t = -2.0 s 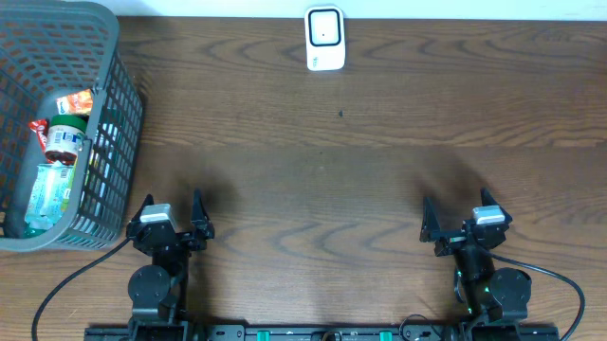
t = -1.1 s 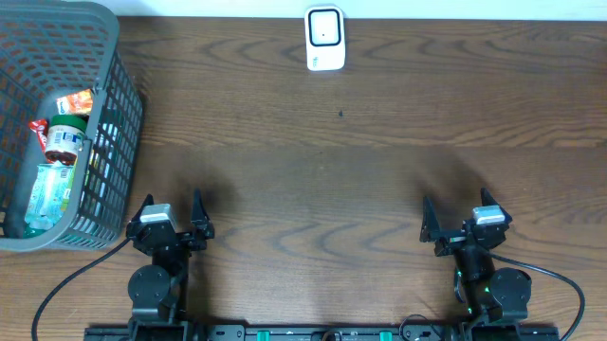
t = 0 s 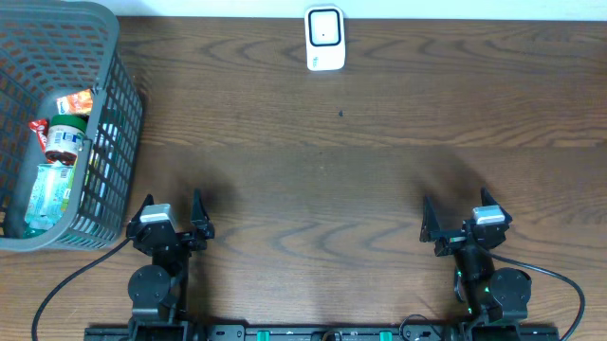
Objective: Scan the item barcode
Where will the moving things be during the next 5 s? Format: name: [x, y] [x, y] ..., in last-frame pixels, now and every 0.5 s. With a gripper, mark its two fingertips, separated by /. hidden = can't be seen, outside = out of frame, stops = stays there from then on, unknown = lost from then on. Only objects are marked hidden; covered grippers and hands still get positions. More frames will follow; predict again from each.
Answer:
robot's left gripper: [154, 196]/[196, 190] [154, 196]/[196, 190] [154, 196]/[196, 190] [154, 196]/[196, 190] [154, 196]/[196, 190] [157, 196]/[200, 191] [183, 202]/[224, 206] [131, 159]/[195, 159] [77, 104]/[142, 94] outside/[21, 97] [13, 161]/[65, 137]

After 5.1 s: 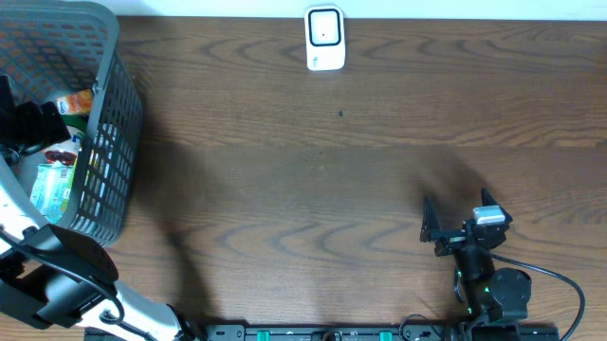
green and yellow carton: [74, 183] [74, 183] [74, 183] [74, 183] [74, 183] [74, 183] [74, 183] [74, 189] [74, 191] [66, 184] [41, 160]
robot's left gripper: [15, 160]/[67, 137] [45, 177]/[91, 156] [57, 193]/[101, 175] [64, 192]/[98, 179] [57, 193]/[102, 175] [65, 195]/[97, 182] [58, 196]/[103, 176] [71, 193]/[93, 182] [68, 193]/[96, 177] [71, 185]/[87, 176] [47, 167]/[64, 156]

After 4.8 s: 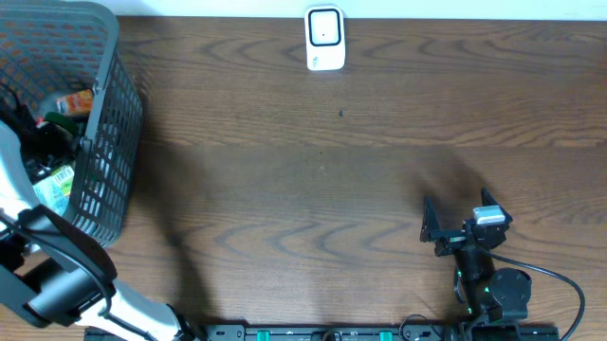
green and yellow carton: [55, 173] [19, 140] [121, 92] [242, 87] [393, 150] [403, 158] [397, 164] stops
robot's left gripper: [53, 171]/[70, 160] outside/[13, 115] [1, 73]/[26, 59] [259, 80]/[279, 80] [384, 140]/[401, 145] [393, 146]/[409, 151] [383, 152]/[417, 161] [356, 111]/[400, 122] [166, 76]/[215, 67] [39, 103]/[84, 75] [8, 138]/[53, 108]

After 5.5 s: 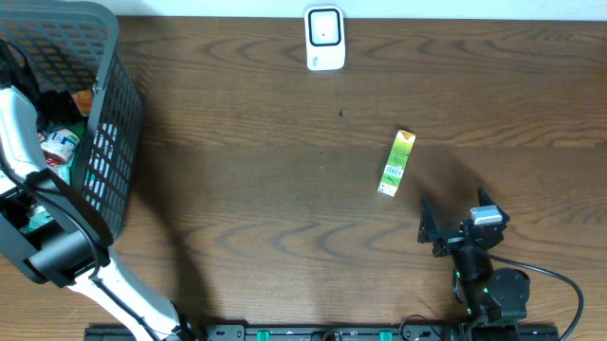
jar with green lid: [59, 140] [59, 140] [59, 140] [60, 138] [46, 123] hidden [193, 91] [292, 144] [313, 152] [334, 159] [345, 165]
robot's left gripper: [23, 136]/[70, 119] [23, 135]/[73, 126] [43, 147]/[80, 138] [49, 145]/[85, 135] [34, 129]/[65, 117] outside/[25, 66] [180, 105]/[218, 100] [281, 147]/[312, 150] [302, 153]/[331, 155] [323, 163]/[351, 167] [331, 169]/[359, 172]

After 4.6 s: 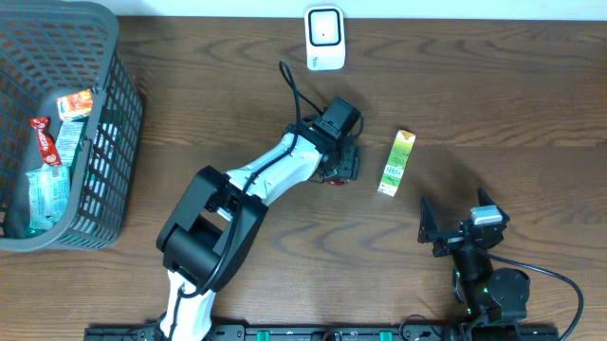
jar with green lid: [339, 161] [346, 167] [354, 172] [360, 177] [366, 182] [374, 189] [374, 190] [369, 187] [375, 185] stops
robot's left gripper: [325, 165]/[353, 168] [331, 170]/[359, 172] [340, 177]/[369, 178] [347, 182]/[376, 183] [356, 187]/[384, 189] [362, 193]/[390, 195] [356, 190]/[394, 193] [339, 178]/[379, 180] [302, 138]/[347, 141] [157, 118]/[202, 101] [102, 107]/[146, 81]

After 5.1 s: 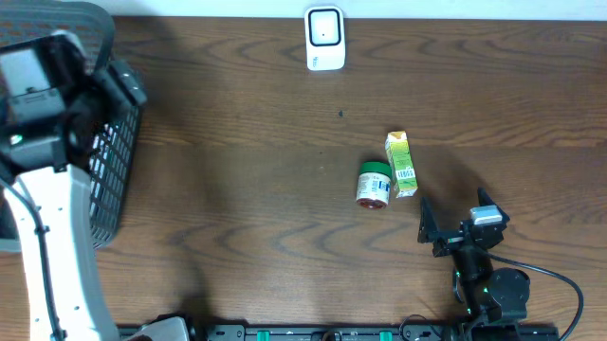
teal wipes pack: hidden [45, 197] [45, 197] [45, 197] [40, 191] [20, 156] [113, 156] [224, 192] [251, 201] [256, 203] [256, 203]
robot's left gripper: [88, 102]/[131, 75] outside/[30, 119] [30, 186]/[55, 162] [45, 206]/[72, 186] [48, 198]/[58, 191] outside [95, 124]/[105, 118] [252, 162]/[264, 160] [241, 178]/[262, 175] [206, 178]/[241, 170] [169, 180]/[209, 161]

